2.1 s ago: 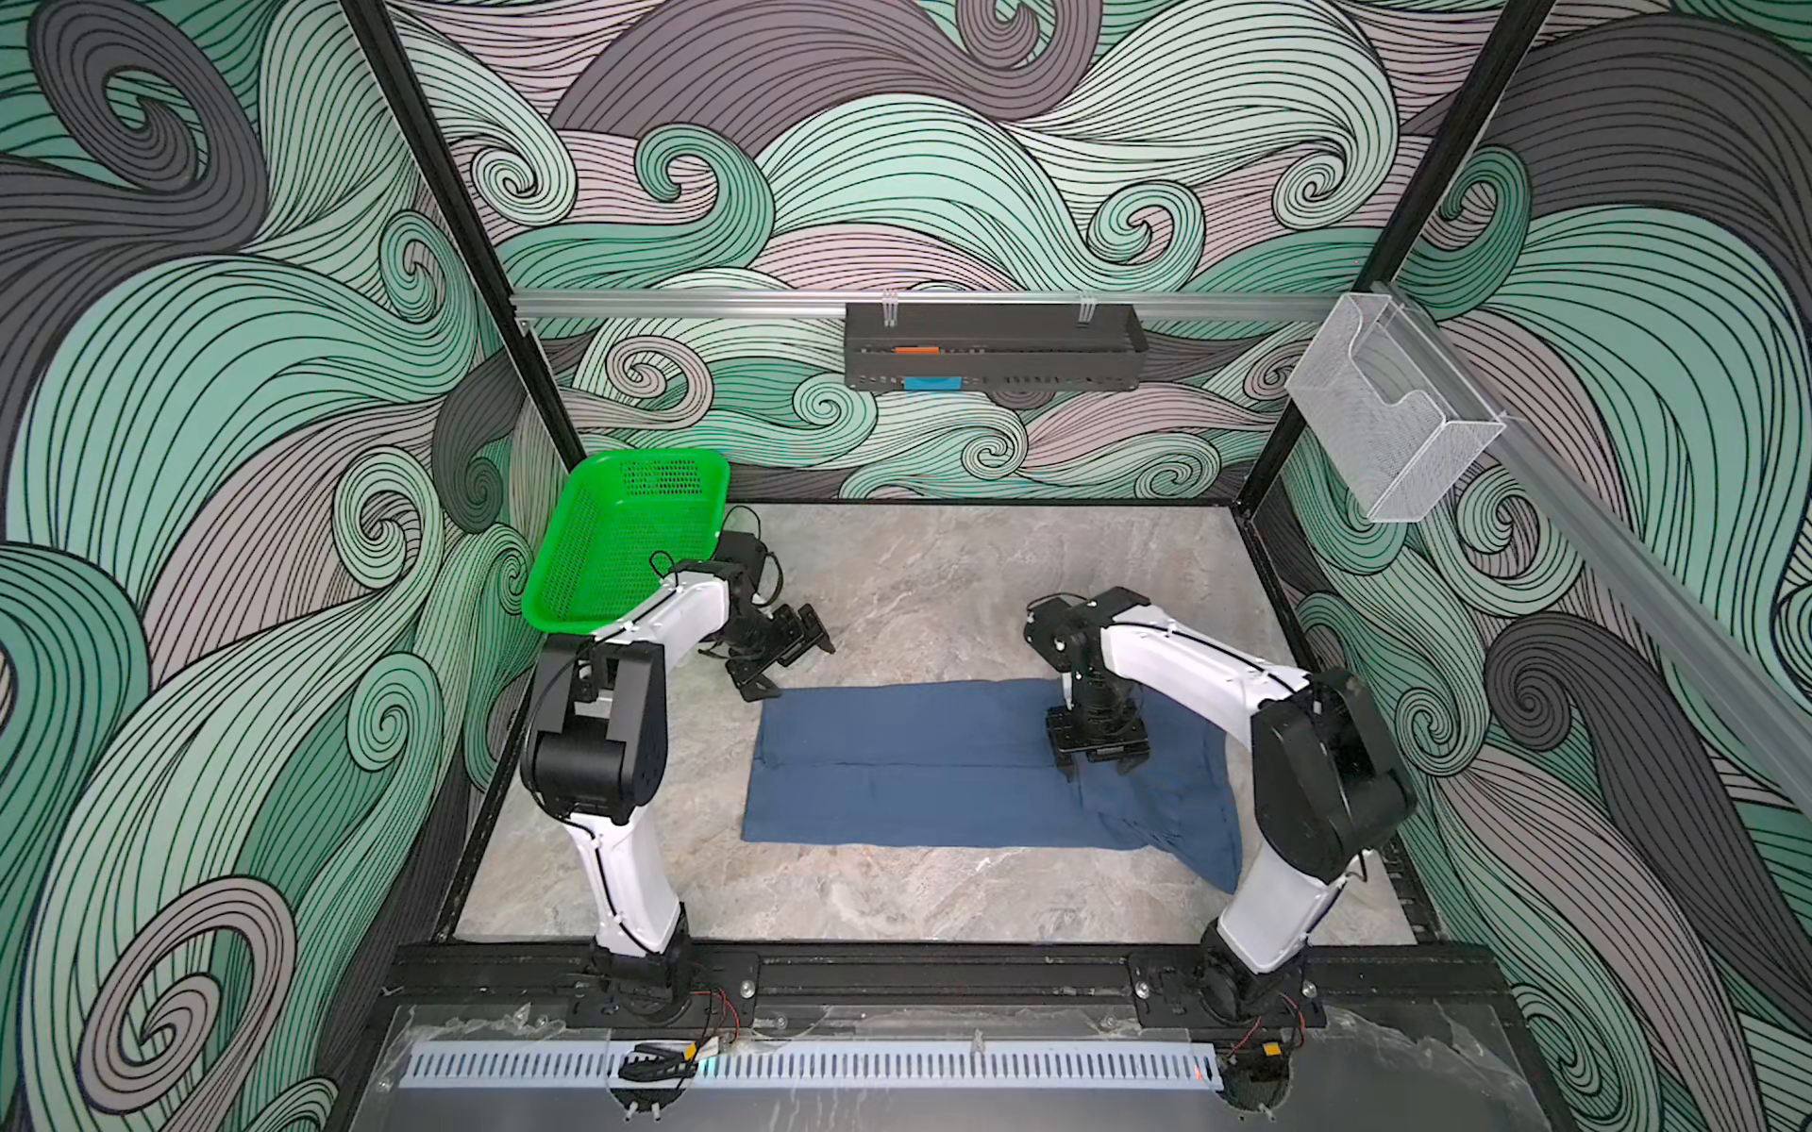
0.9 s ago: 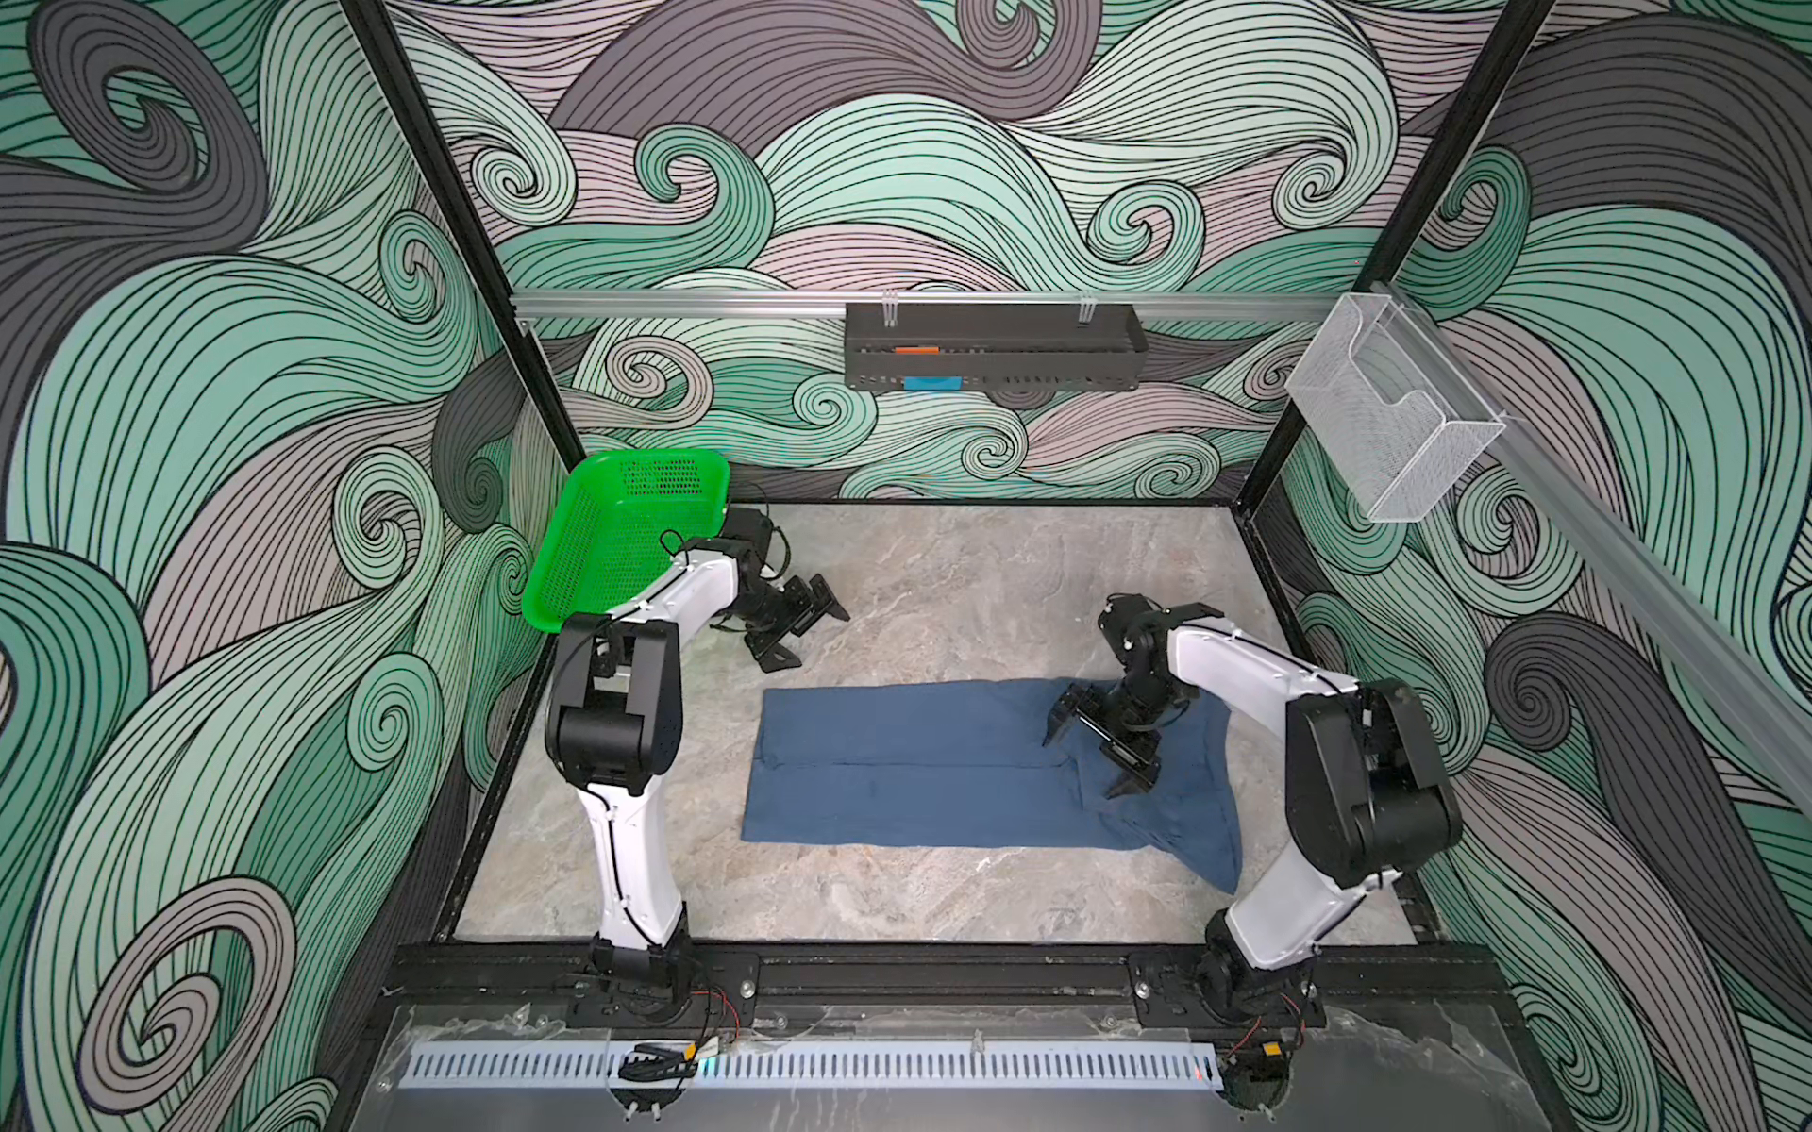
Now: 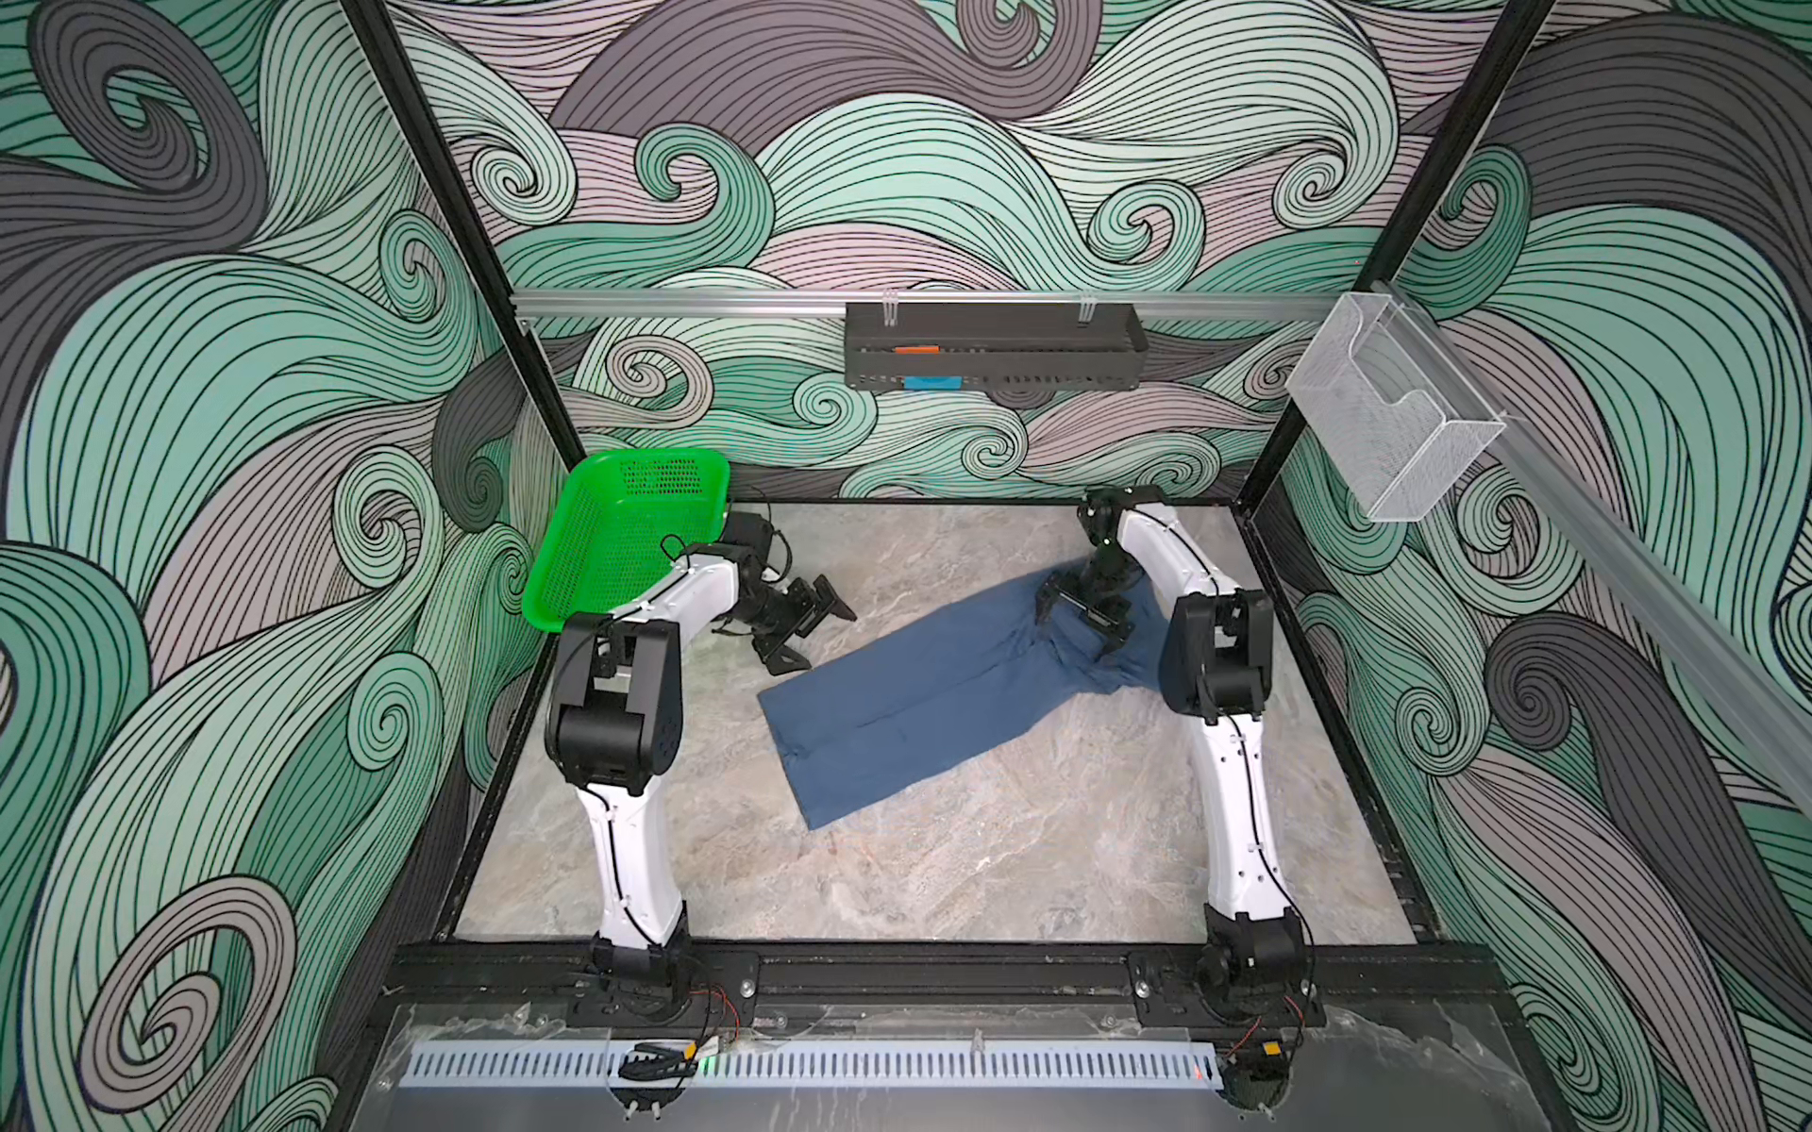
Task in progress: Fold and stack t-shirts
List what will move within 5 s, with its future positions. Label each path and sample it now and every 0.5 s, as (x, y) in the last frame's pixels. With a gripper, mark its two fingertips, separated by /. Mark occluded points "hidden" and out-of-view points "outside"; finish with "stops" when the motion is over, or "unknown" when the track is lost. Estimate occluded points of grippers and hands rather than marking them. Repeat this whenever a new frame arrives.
blue t-shirt: (954, 685) (949, 668) (948, 665) (962, 704) (990, 729) (1009, 734) (1000, 727) (940, 704) (918, 687) stops
robot's left gripper: (813, 664)/(855, 619) (840, 664)/(882, 620) (830, 660)/(880, 624) (859, 732)/(919, 704) (925, 749)/(994, 731) (975, 589)/(1021, 555) (982, 598)/(1015, 557) (863, 597)/(898, 553) (860, 598)/(899, 557) (803, 774)/(858, 732) (826, 834)/(878, 785)
robot's right gripper: (1041, 625)/(1094, 660) (1024, 571)/(1079, 605) (1025, 591)/(1090, 621) (1039, 606)/(1106, 633) (1075, 603)/(1143, 633) (1086, 630)/(1150, 667) (1071, 628)/(1124, 675) (1062, 637)/(1117, 681) (1025, 754)/(1084, 795) (1005, 798)/(1056, 834) (996, 807)/(1039, 838)

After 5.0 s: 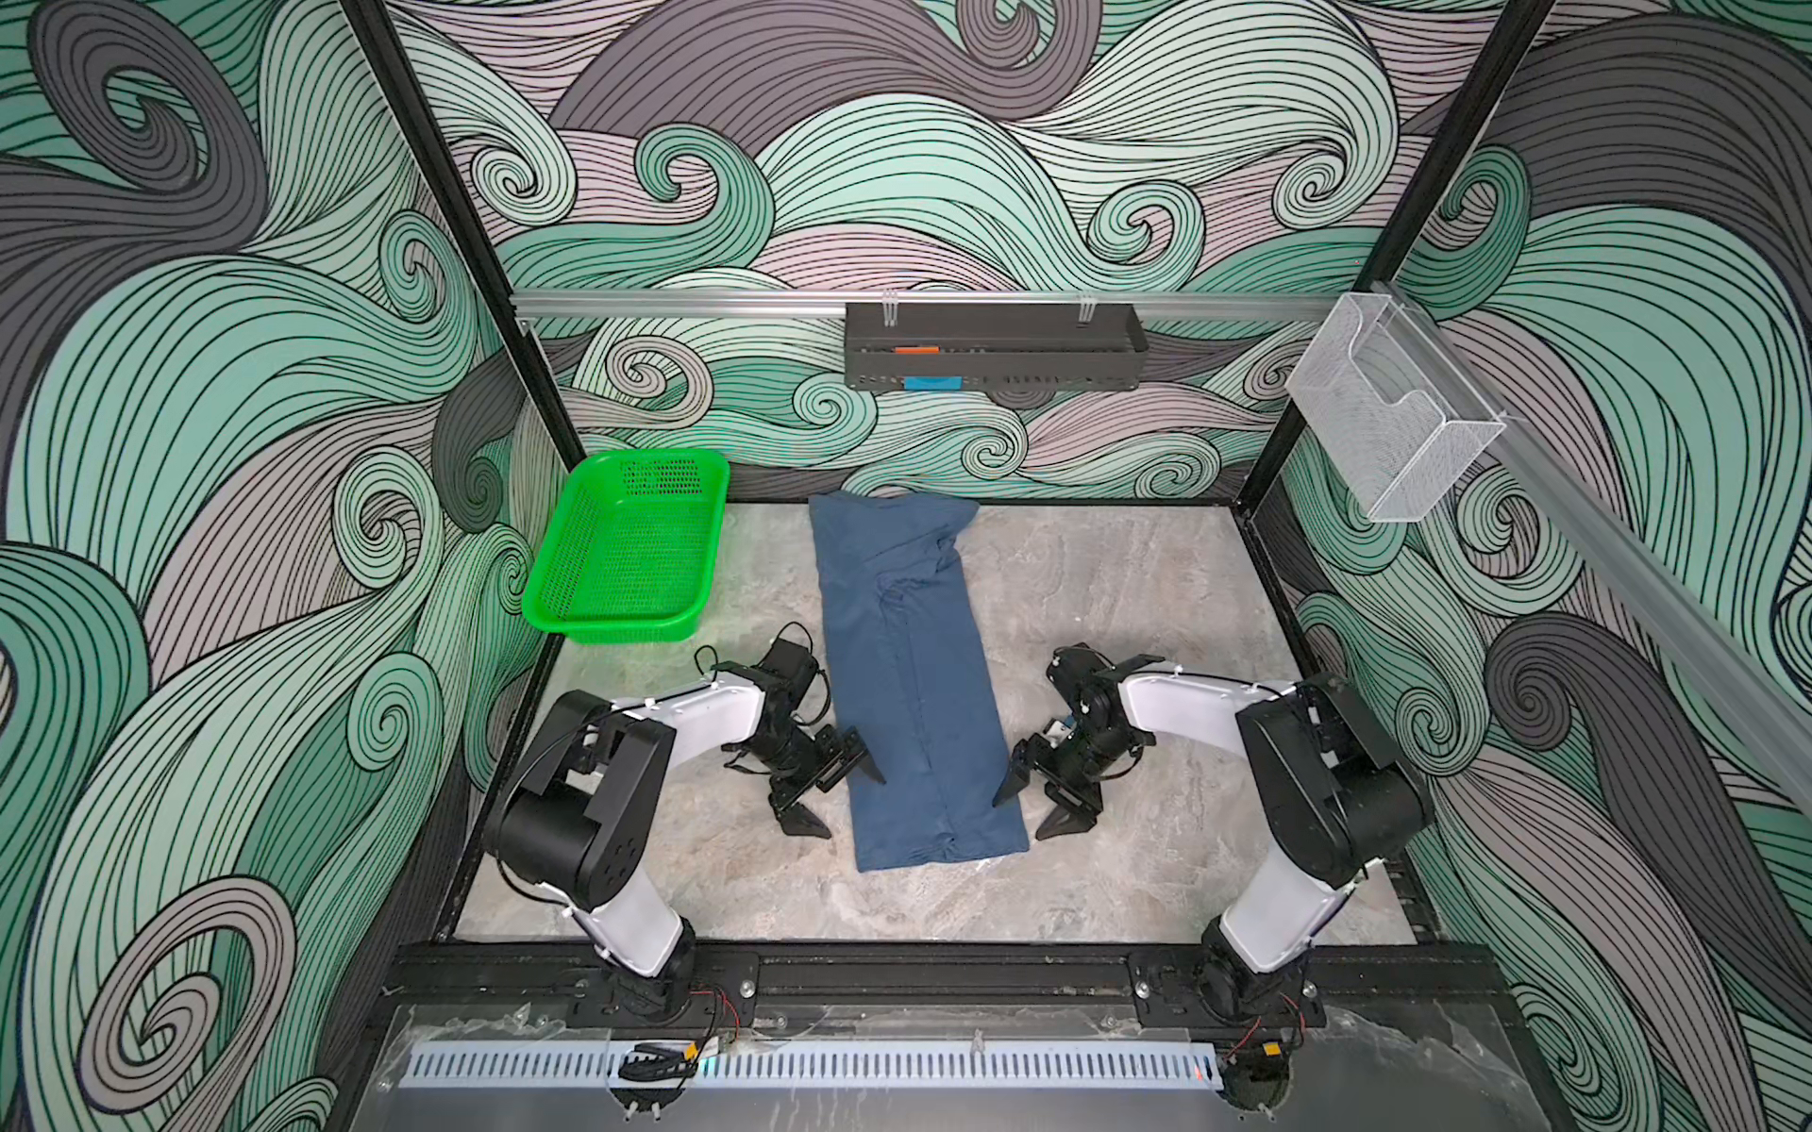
blue t-shirt: (917, 685) (915, 676) (926, 702) (921, 643) (916, 622) stops
robot's left gripper: (830, 833)/(882, 784) (887, 814)/(889, 812) (873, 850)/(876, 848) (886, 724)/(889, 722) (874, 648)/(875, 646) (863, 573)/(867, 528) (872, 610)/(885, 563) (870, 650)/(886, 603) (871, 650)/(887, 603) (872, 660)/(888, 613) (887, 670)/(904, 625)
robot's right gripper: (995, 806)/(1037, 837) (994, 806)/(996, 807) (1016, 848)/(1018, 849) (1009, 739)/(1010, 740) (988, 663)/(990, 664) (958, 544)/(984, 575) (964, 653)/(994, 678) (963, 653)/(981, 667) (961, 620)/(962, 622) (938, 548)/(961, 601) (936, 580)/(969, 631)

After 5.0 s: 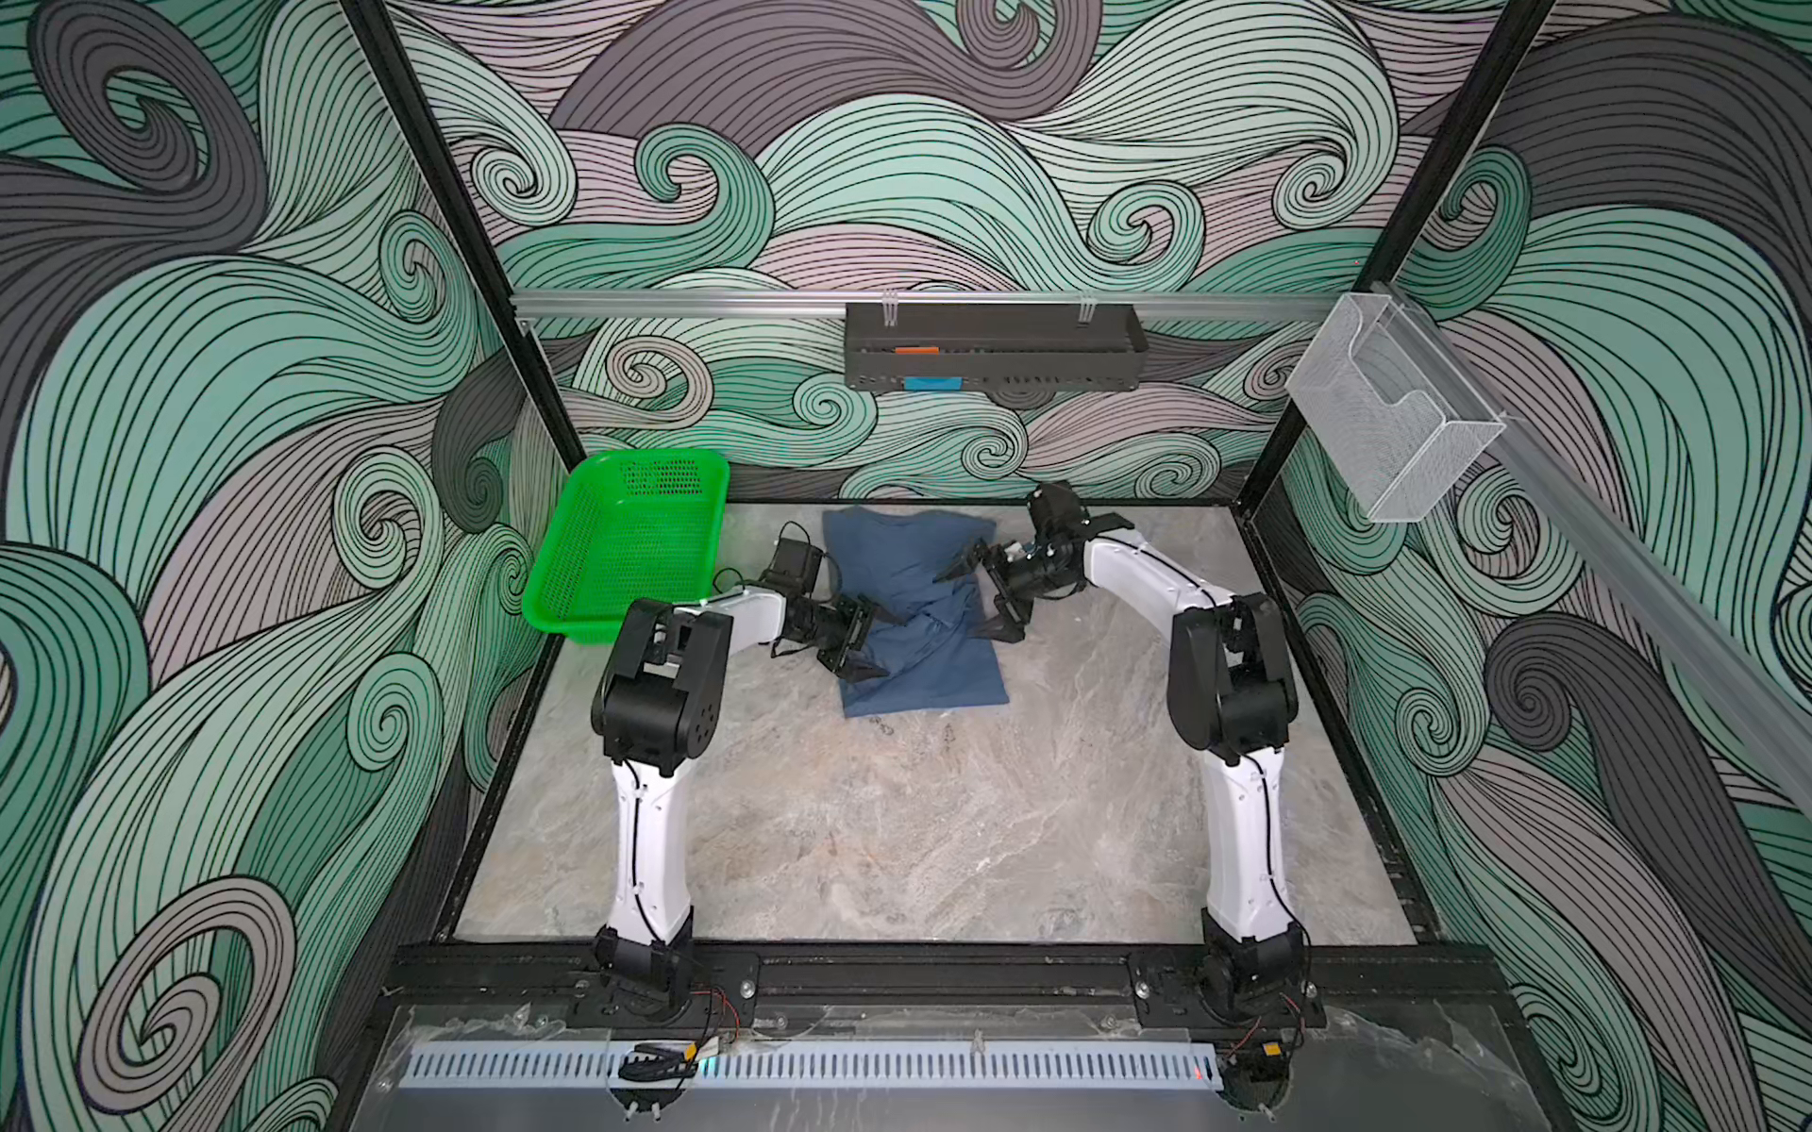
blue t-shirt: (912, 608) (917, 617) (957, 665) (960, 668) (960, 668) (960, 668) (960, 668) (960, 668) (962, 649) stops
robot's left gripper: (887, 670)/(904, 625) (887, 685)/(905, 641) (917, 726)/(924, 716) (930, 692)/(931, 690) (896, 646)/(900, 632) (890, 624)/(903, 581) (887, 654)/(903, 610) (885, 669)/(902, 625) (883, 682)/(901, 639) (898, 696)/(925, 658) (875, 774)/(912, 744)
robot's right gripper: (936, 580)/(969, 631) (931, 636)/(970, 682) (962, 704)/(1014, 743) (966, 710)/(1018, 748) (971, 711)/(1025, 747) (971, 682)/(1025, 716) (950, 657)/(999, 693) (931, 622)/(977, 662) (933, 587)/(974, 628) (963, 615)/(1009, 656) (1013, 727)/(1069, 764)

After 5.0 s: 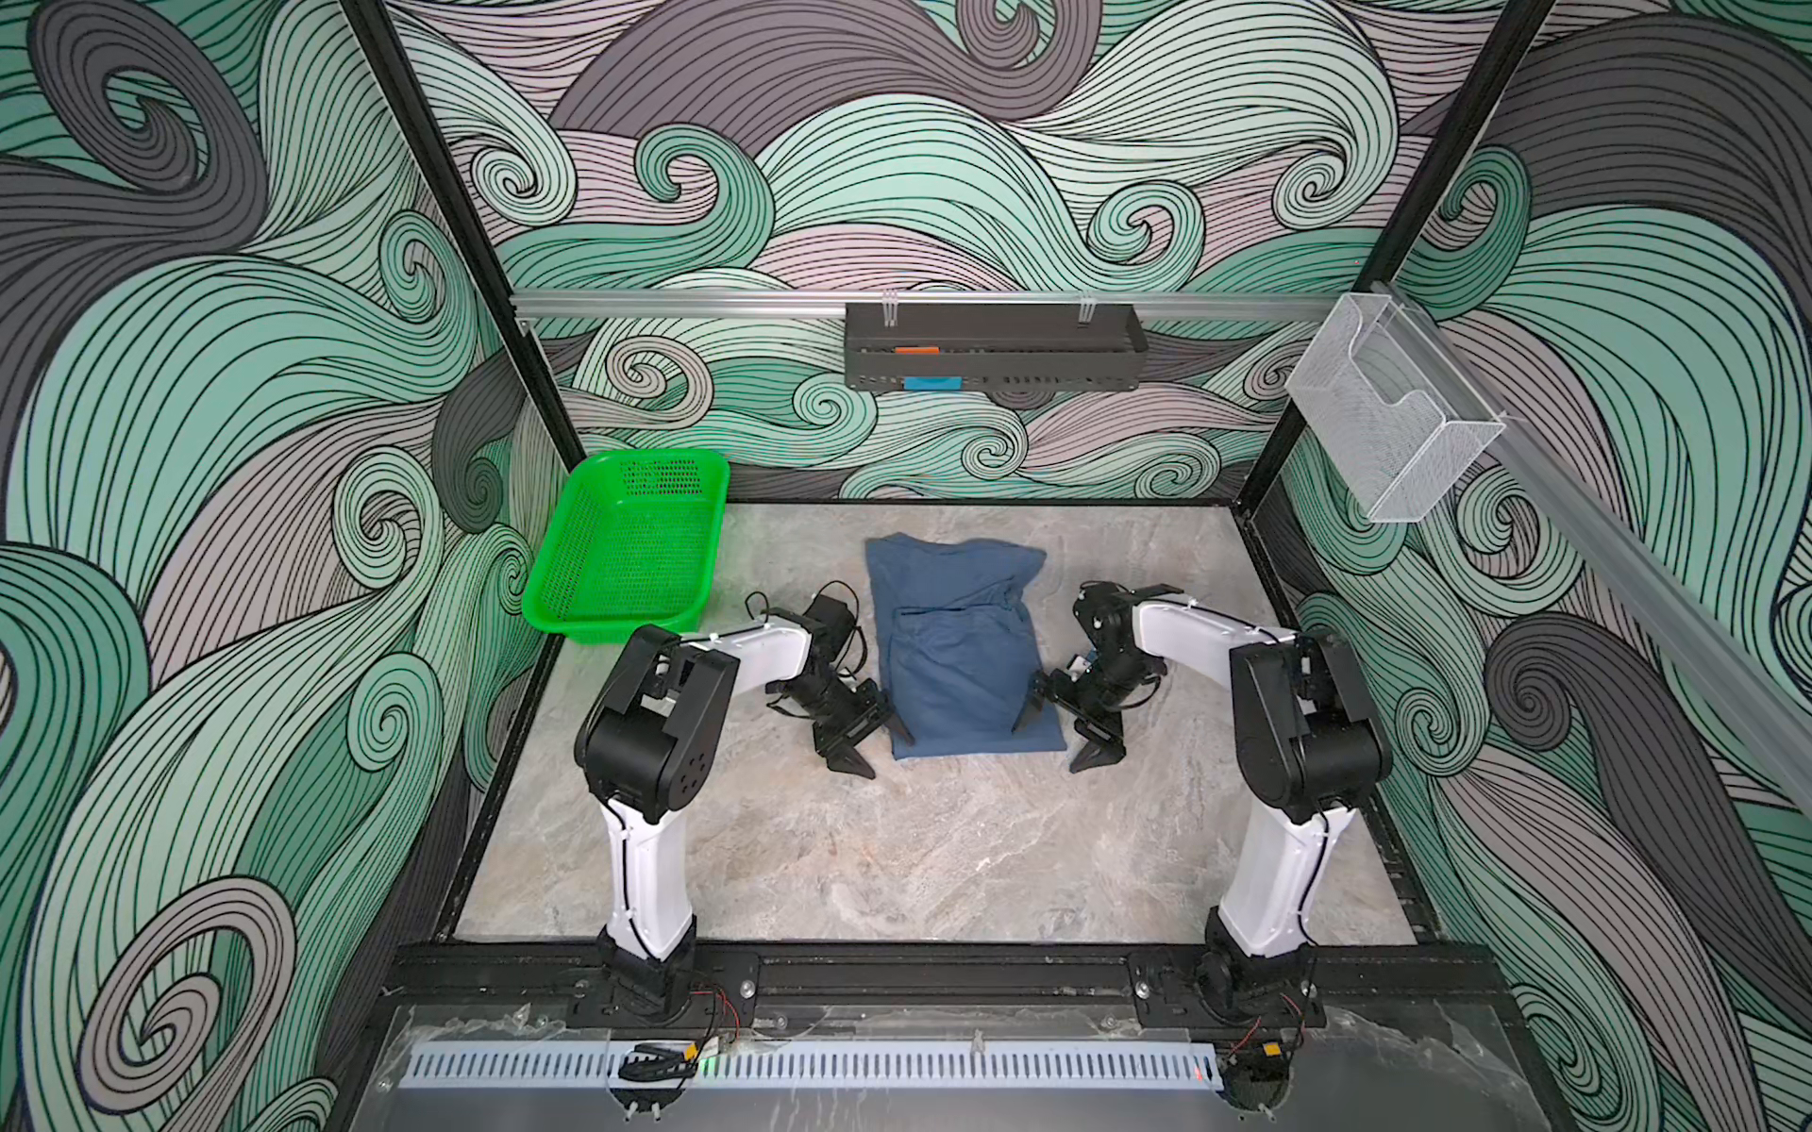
blue t-shirt: (963, 645) (963, 645) (957, 637) (950, 656) (953, 690) (964, 695) (958, 684) (957, 672) (957, 671) (952, 683) (951, 685)
robot's left gripper: (875, 775)/(913, 745) (900, 772)/(932, 739) (913, 736)/(919, 731) (900, 745)/(902, 743) (896, 825)/(898, 823) (909, 704)/(912, 702) (902, 640)/(904, 638) (868, 590)/(892, 551) (909, 671)/(931, 628) (908, 719)/(927, 676) (875, 695)/(900, 656)
robot's right gripper: (1014, 732)/(1070, 768) (1031, 751)/(1068, 774) (1033, 723)/(1053, 737) (1036, 739)/(1037, 740) (1058, 823)/(1060, 824) (1063, 737)/(1065, 739) (1032, 651)/(1034, 652) (1011, 561)/(1065, 595) (970, 641)/(1014, 683) (962, 675)/(1000, 723) (966, 648)/(1011, 690)

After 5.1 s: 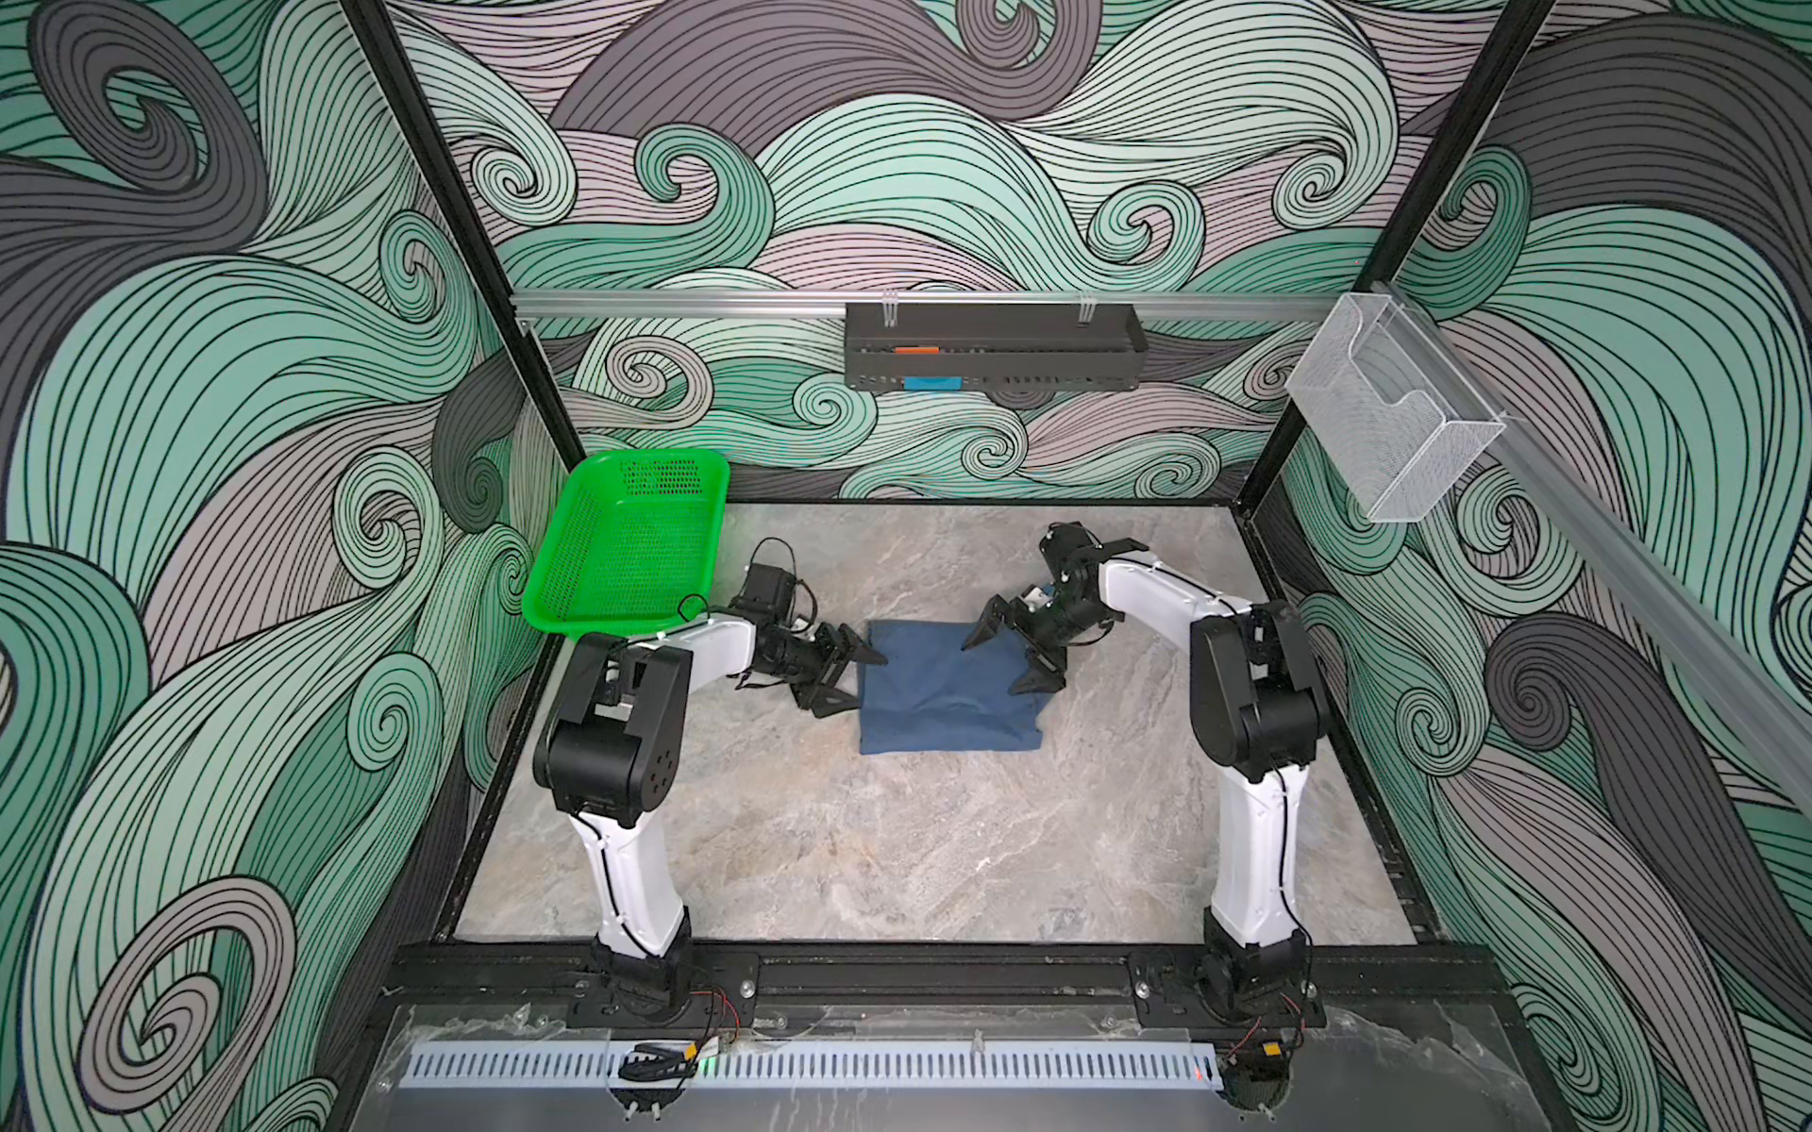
blue t-shirt: (951, 685) (951, 685) (944, 675) (937, 665) (885, 578) (793, 494) (702, 428) (656, 469) (720, 477) (745, 462) (688, 467)
robot's left gripper: (863, 702)/(887, 662) (859, 706)/(882, 663) (881, 696)/(899, 660) (885, 674)/(887, 671) (848, 557)/(850, 553) (777, 463)/(778, 459) (682, 403)/(683, 399) (622, 421)/(622, 417) (713, 440)/(714, 436) (713, 412)/(713, 409) (667, 410)/(667, 406)
robot's right gripper: (964, 648)/(1010, 690) (968, 650)/(1011, 696) (943, 642)/(988, 684) (949, 643)/(999, 682) (977, 672)/(1028, 717) (986, 690)/(1038, 734) (988, 703)/(1041, 747) (991, 701)/(1042, 745) (1017, 654)/(1063, 701) (1021, 665)/(1068, 713) (1025, 671)/(1072, 719)

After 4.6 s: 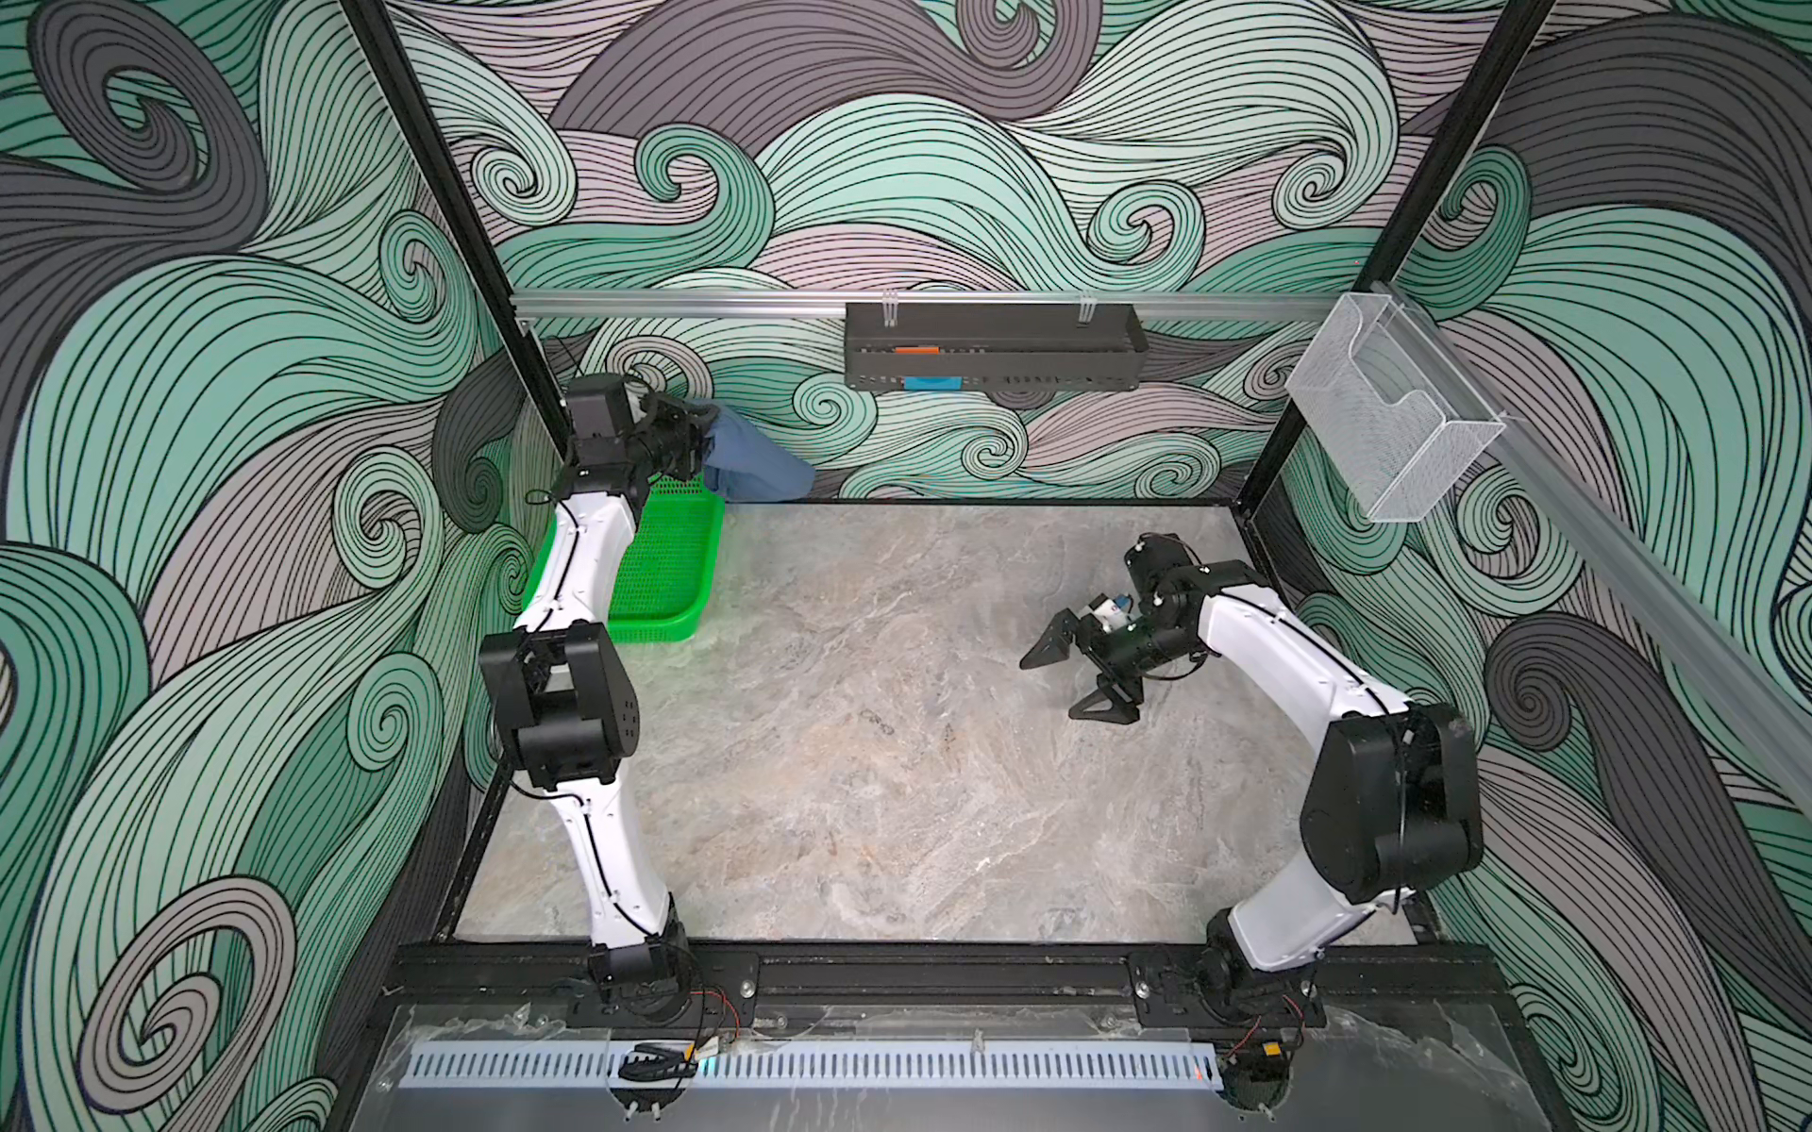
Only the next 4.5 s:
blue t-shirt: (747, 458) (674, 470) (641, 452) (638, 563) stops
robot's left gripper: (714, 413)/(714, 410) (650, 412)/(651, 408) (605, 401)/(605, 397) (632, 611)/(642, 543) (681, 513)/(719, 455) (777, 639)/(843, 622) (725, 577)/(780, 543) (644, 653)/(709, 631) (669, 657)/(732, 652) (675, 657)/(738, 653)
robot's right gripper: (1022, 666)/(1069, 713) (1025, 671)/(1072, 719) (1024, 671)/(1070, 720) (1027, 673)/(1073, 723) (1026, 657)/(1071, 706) (1057, 649)/(1115, 682) (1156, 621)/(1206, 666) (1157, 669)/(1212, 697) (1129, 649)/(1190, 653) (1095, 646)/(1158, 637)

